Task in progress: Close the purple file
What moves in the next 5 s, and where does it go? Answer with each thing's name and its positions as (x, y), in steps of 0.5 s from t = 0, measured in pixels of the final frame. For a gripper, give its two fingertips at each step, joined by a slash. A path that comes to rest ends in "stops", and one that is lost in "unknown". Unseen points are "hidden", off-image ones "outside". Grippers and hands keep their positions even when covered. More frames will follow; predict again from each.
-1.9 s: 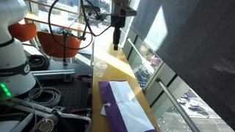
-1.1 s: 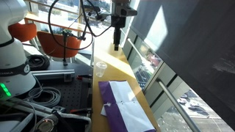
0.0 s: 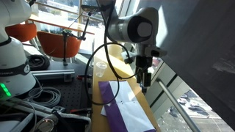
gripper: (145, 92)/(139, 84) (150, 107)/(144, 96) (154, 118)/(147, 105) (156, 129)/(149, 114) outside/(148, 120) outside/(145, 121) outside/(146, 119) outside/(145, 117) (146, 129)/(144, 119) (145, 124)/(145, 123) (146, 121)/(146, 121)

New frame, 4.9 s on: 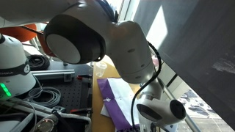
purple file folder: (121, 102) (124, 111) (128, 118) (129, 118) (127, 116) stops
gripper: (145, 122)/(145, 122) (154, 117)/(154, 117) (168, 109)/(167, 109) (156, 100)/(156, 100) (151, 102)/(151, 102) (152, 97)/(152, 97) (148, 94)/(148, 93) (147, 90)/(143, 88) (153, 92)/(144, 85) (154, 82)/(149, 76) (146, 71)/(143, 67)

